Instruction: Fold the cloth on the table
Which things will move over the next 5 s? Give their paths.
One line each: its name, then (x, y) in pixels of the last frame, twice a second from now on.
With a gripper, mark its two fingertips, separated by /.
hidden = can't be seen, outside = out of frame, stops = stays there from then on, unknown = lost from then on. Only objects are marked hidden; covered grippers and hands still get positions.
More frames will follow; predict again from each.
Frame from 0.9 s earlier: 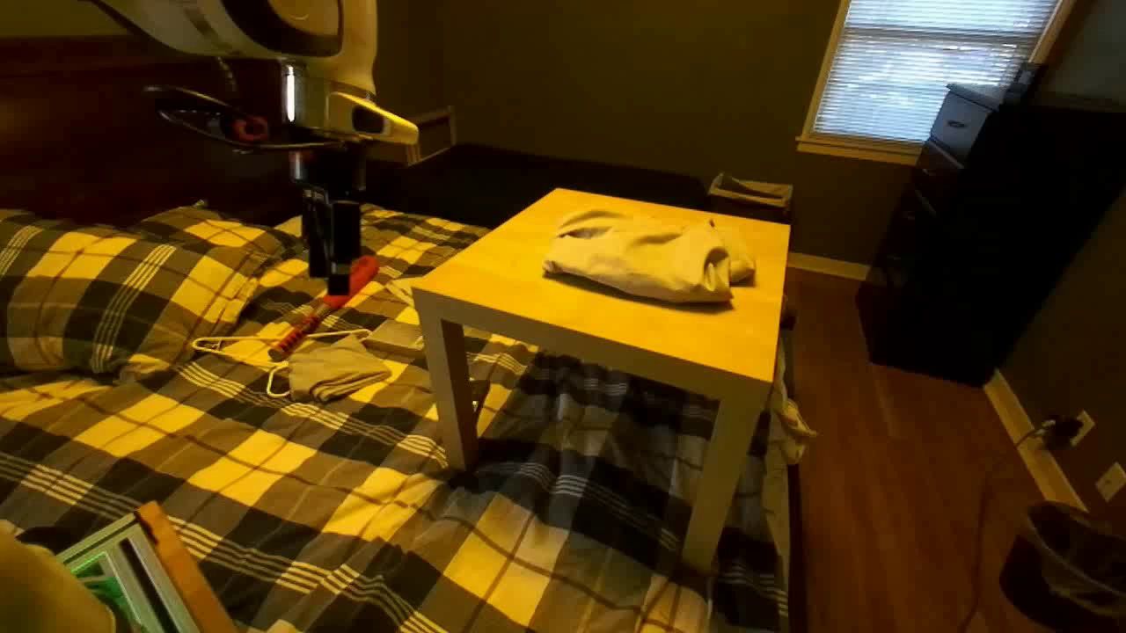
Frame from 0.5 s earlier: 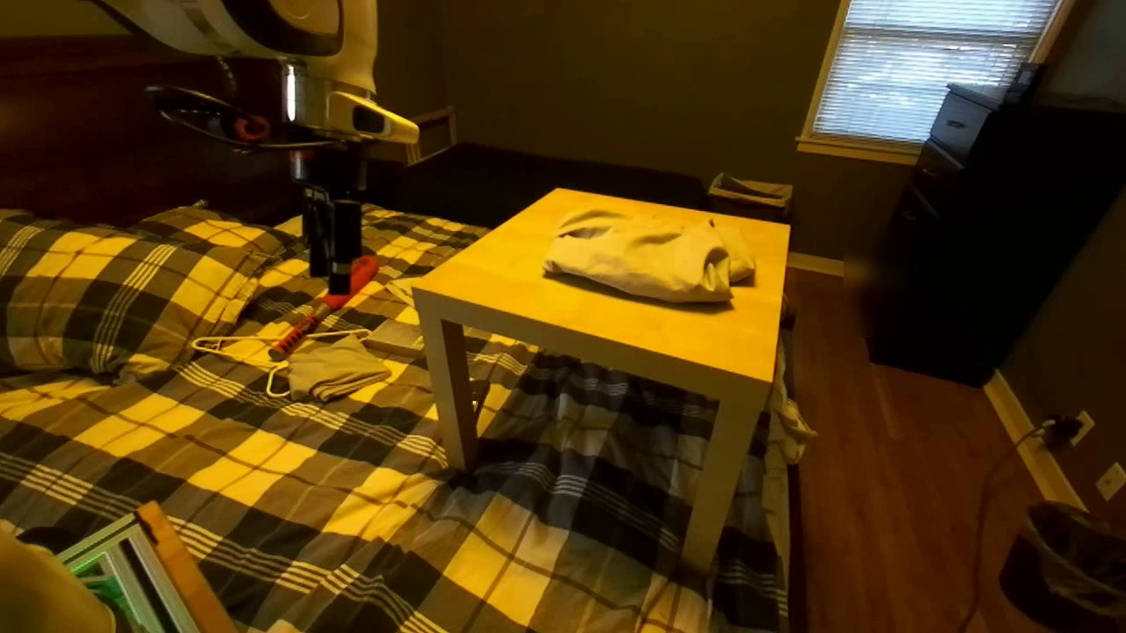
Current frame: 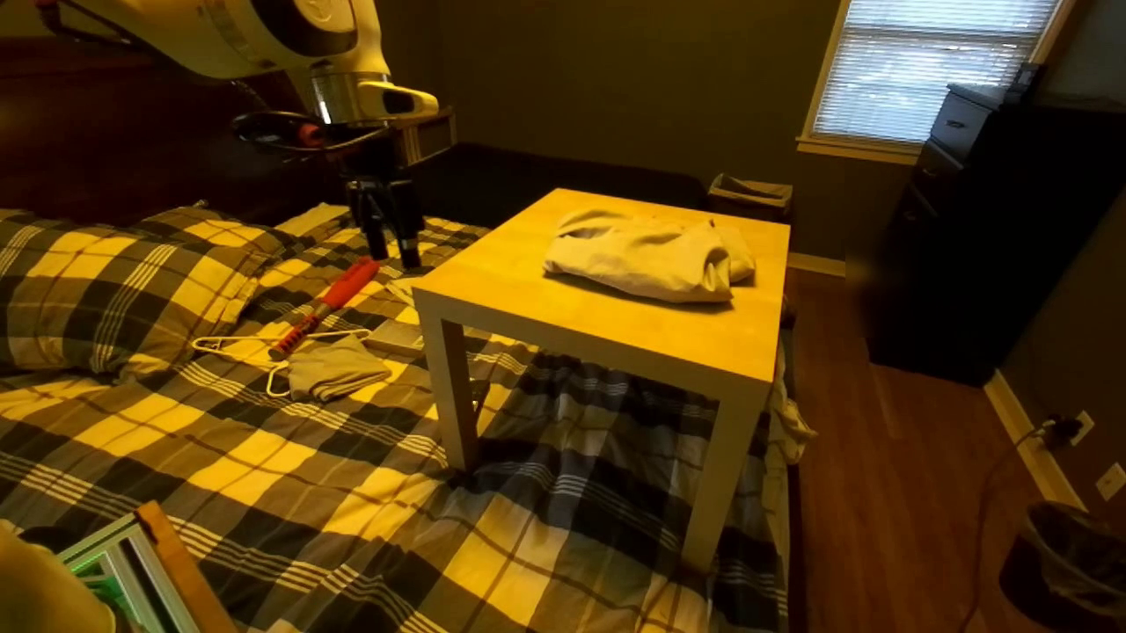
light grey cloth: (649, 255) (649, 255) (649, 255) (649, 255) (649, 255) (651, 256) (642, 258) (572, 258) (521, 246) (532, 246) (543, 249)
gripper: (416, 266)/(385, 259) (503, 236)/(461, 247) (558, 215)/(520, 238) (583, 216)/(548, 241) (590, 224)/(557, 249) (592, 232)/(574, 245) (572, 251)/(571, 252) (503, 241)/(502, 242) (465, 209)/(463, 208) (506, 189)/(505, 188) (536, 213)/(535, 212)

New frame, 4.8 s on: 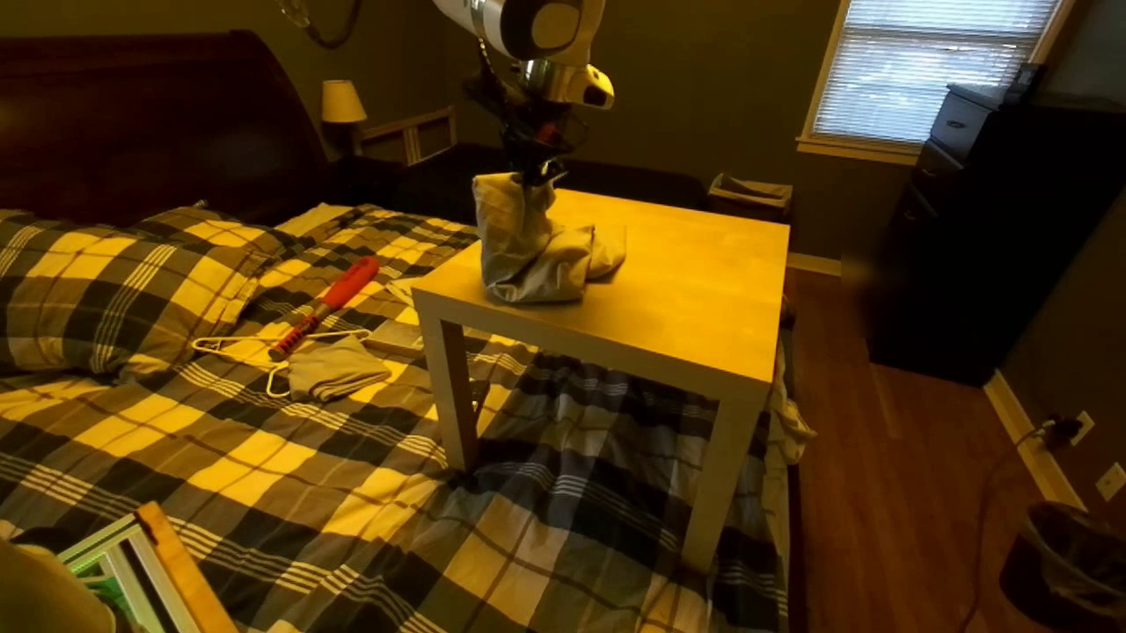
light grey cloth: (538, 246) (549, 253) (557, 257) stops
gripper: (526, 200)/(524, 199) (556, 233)/(554, 232) (578, 261)/(574, 260) (586, 232)/(559, 223) (541, 177)/(505, 163) (527, 219)/(488, 201) (561, 243)/(521, 228) (571, 269)/(527, 258) (561, 296)/(515, 286) (561, 289)/(515, 280) (563, 210)/(516, 205)

